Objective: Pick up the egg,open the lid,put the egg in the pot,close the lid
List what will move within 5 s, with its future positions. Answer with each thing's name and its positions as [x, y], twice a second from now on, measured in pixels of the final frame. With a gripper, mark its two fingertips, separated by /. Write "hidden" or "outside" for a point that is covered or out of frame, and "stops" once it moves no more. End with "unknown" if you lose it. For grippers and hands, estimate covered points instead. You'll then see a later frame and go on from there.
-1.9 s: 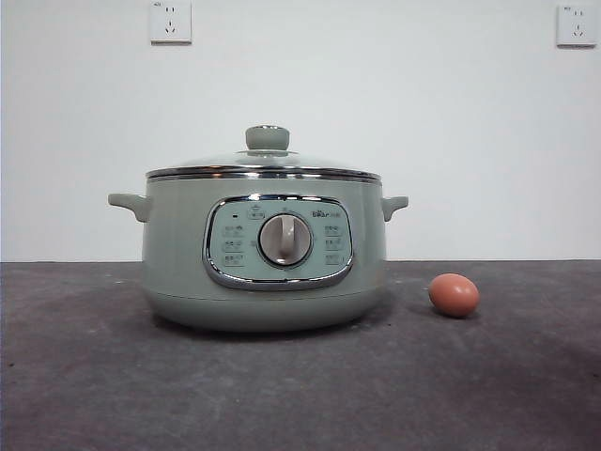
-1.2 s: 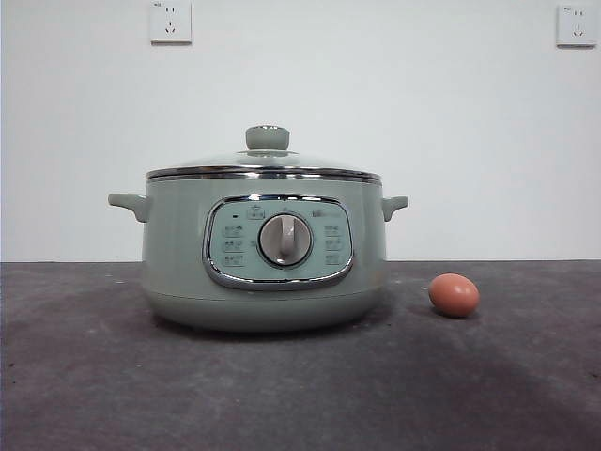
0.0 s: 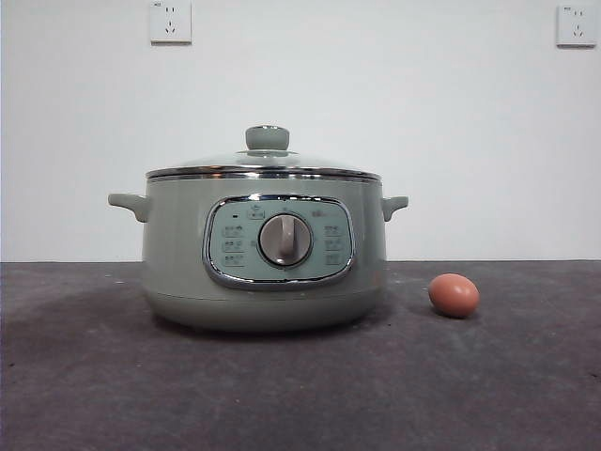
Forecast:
glass pot lid: [264, 159] [264, 159] [264, 159] [264, 159] [264, 159] [264, 159] [264, 159] [261, 115] [206, 36] [82, 1] hidden
left gripper: outside outside outside [215, 72]/[271, 36] [243, 147]/[297, 128] [249, 149]/[292, 138] [252, 149]/[290, 144] [245, 97]/[286, 91] [199, 13]/[241, 5] outside outside
right gripper: outside outside outside outside outside outside outside outside [543, 51]/[597, 83] [477, 144]/[551, 176] [439, 231]/[512, 249]

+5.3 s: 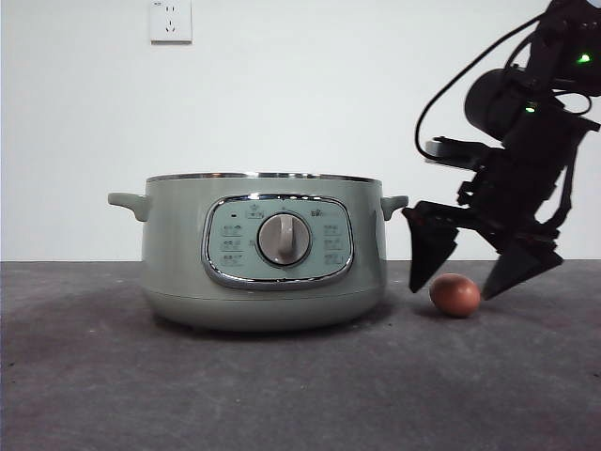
glass pot lid: hidden hidden hidden hidden hidden hidden hidden hidden hidden [41, 5] [143, 31]
brown egg: [454, 295] [456, 295] [458, 269] [424, 148] hidden hidden hidden hidden hidden hidden hidden
right gripper: [413, 291]/[485, 299] [423, 300]/[476, 298] [437, 275]/[477, 272] [405, 151]/[443, 152] [322, 144]/[359, 147] [248, 214]/[285, 217] [249, 244]/[289, 246] [247, 171]/[298, 182] [245, 62]/[308, 86] outside outside

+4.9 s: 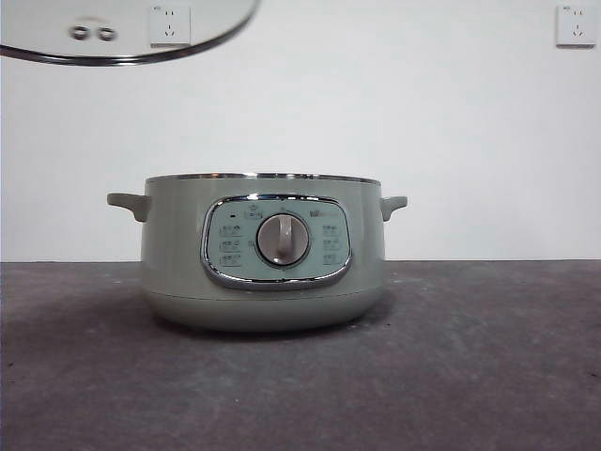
glass pot lid: [108, 17] [230, 67] [262, 146] [267, 157] stops
left gripper: outside [209, 37]/[258, 29] [247, 129]/[287, 121] [254, 148]/[294, 142] [251, 151]/[292, 146] [230, 112]/[282, 94] outside outside outside outside outside

